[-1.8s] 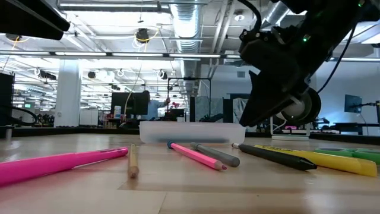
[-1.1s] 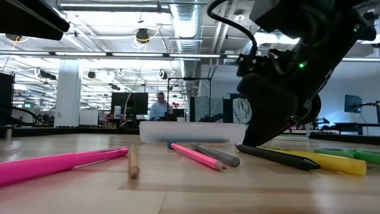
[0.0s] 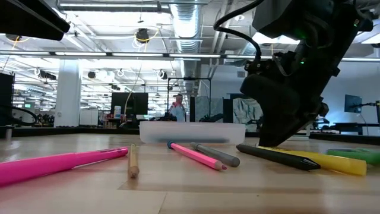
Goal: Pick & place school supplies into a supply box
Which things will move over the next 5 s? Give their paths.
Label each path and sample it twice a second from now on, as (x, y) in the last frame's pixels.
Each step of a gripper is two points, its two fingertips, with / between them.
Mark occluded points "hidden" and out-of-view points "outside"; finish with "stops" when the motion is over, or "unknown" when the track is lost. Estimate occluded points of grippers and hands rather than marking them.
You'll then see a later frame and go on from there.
orange pencil: (309, 155) (323, 153) (332, 153) (337, 153) (337, 153) (337, 153) (337, 153) (337, 153) (337, 153) (336, 144) (335, 132)
green-handled scissors: (341, 153) (350, 153) (355, 152) stops
robot's left gripper: (68, 30)/(63, 37) (68, 30)/(63, 37) (68, 31)/(63, 37) (68, 31)/(63, 37) (68, 31)/(63, 37) (68, 31)/(63, 37) (67, 33)/(61, 40) (67, 33)/(62, 40) (67, 33)/(62, 40) (73, 36)/(68, 43) (73, 36)/(68, 43)
robot's right gripper: (273, 160)/(279, 158) (285, 163)/(288, 162) (295, 161)/(295, 160) (310, 161)/(309, 159) (311, 161)/(309, 160) (322, 163)/(320, 162) (354, 167)/(350, 165) (362, 170)/(359, 168) (363, 172)/(363, 172) (364, 171)/(363, 171) (361, 163)/(361, 163)

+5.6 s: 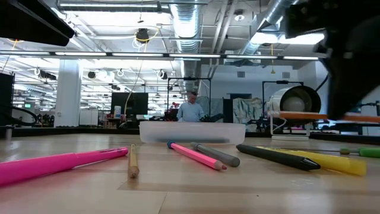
orange pencil: (334, 117) (263, 102) (228, 102) (200, 102) (197, 102) (195, 137) stops
pink highlighter: (57, 163) (57, 163) (57, 163) (57, 163) (57, 163) (57, 163) (57, 163) (57, 163) (57, 163) (54, 161) (48, 156)
robot's left gripper: (72, 36)/(68, 43) (72, 36)/(68, 43) (70, 44)/(65, 52) (70, 44)/(65, 52) (70, 44)/(65, 52) (70, 44)/(65, 52) (72, 45)/(66, 52) (90, 69)/(78, 71) (119, 94)/(117, 91) (110, 148)/(106, 152) (64, 164)/(54, 172)
robot's right gripper: (332, 118)/(332, 118) (249, 99)/(249, 99) (204, 101)/(204, 101) (189, 97)/(189, 97) (188, 98)/(189, 98) (187, 99)/(191, 98) (188, 86)/(190, 84) (233, 44)/(237, 42) (270, 15)/(274, 14) stops

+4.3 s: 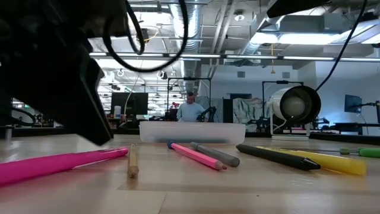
pink highlighter: (57, 163) (50, 158) (43, 155) (37, 155) (36, 154) (34, 154) (34, 154) (46, 144) (76, 118) (131, 100) (182, 96)
robot's left gripper: (111, 141)/(106, 144) (81, 162)/(73, 168) (46, 167)/(29, 176) (15, 164)/outside (18, 167)/(16, 168) (31, 164)/(26, 166) (34, 163)/(28, 166) (37, 159)/(32, 161) (70, 127)/(66, 128) (148, 85)/(148, 87) (185, 99)/(186, 100)

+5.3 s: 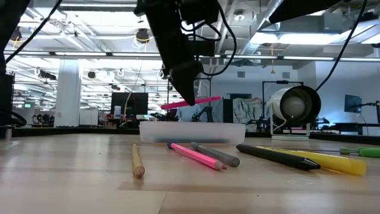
pink highlighter: (191, 102) (191, 119) (191, 136) stops
black pen: (278, 157) (278, 157) (278, 157) (278, 157) (278, 157) (278, 157) (275, 157) (267, 158) (264, 158) stops
robot's left gripper: (191, 104)/(192, 104) (190, 104)/(192, 107) (173, 94)/(171, 97) (96, 93)/(84, 104) (58, 38)/(47, 48) (53, 37)/(42, 48) (53, 38)/(42, 49) (52, 39)/(41, 49) (52, 40)/(40, 50) (50, 43)/(38, 53) (50, 43)/(38, 53)
robot's right gripper: (272, 22)/(276, 20) (272, 22)/(276, 20) (274, 37)/(278, 36) (259, 62)/(263, 62) (268, 91)/(272, 92) (285, 119)/(288, 119) (294, 158)/(298, 154) (302, 164)/(301, 159) (317, 172)/(312, 168) (313, 171)/(312, 170) (303, 168)/(302, 167)

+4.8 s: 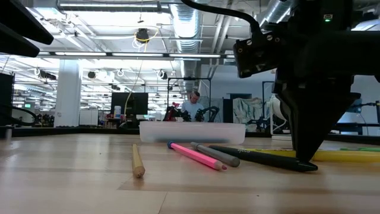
yellow highlighter: (313, 155) (313, 155) (313, 155) (313, 155) (313, 155) (313, 155) (313, 155) (313, 155) (313, 155) (301, 134) (250, 103)
robot's right gripper: (307, 169)/(306, 168) (303, 169)/(300, 166) (300, 169)/(297, 166) (295, 168)/(293, 165) (294, 167)/(293, 165) (294, 167)/(292, 165) (293, 165)/(293, 164) (298, 166)/(298, 164) (299, 164)/(298, 163) (291, 136)/(290, 135) (242, 100)/(242, 99)

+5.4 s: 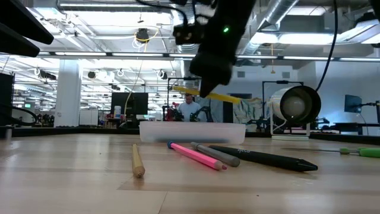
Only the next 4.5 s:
yellow highlighter: (206, 95) (201, 102) (195, 102) (186, 134) (184, 134) stops
robot's left gripper: (50, 42)/(38, 53) (50, 43)/(37, 54) (49, 44)/(37, 54) (49, 44)/(37, 54) (56, 43)/(45, 54) (94, 42)/(90, 51) (135, 88)/(119, 101) (144, 132)/(125, 140) (149, 136)/(130, 142) (150, 148)/(129, 154)
robot's right gripper: (203, 95)/(203, 94) (197, 102)/(198, 101) (191, 103)/(192, 101) (189, 102)/(192, 99) (180, 81)/(182, 76) (204, 13)/(206, 9) outside outside outside outside

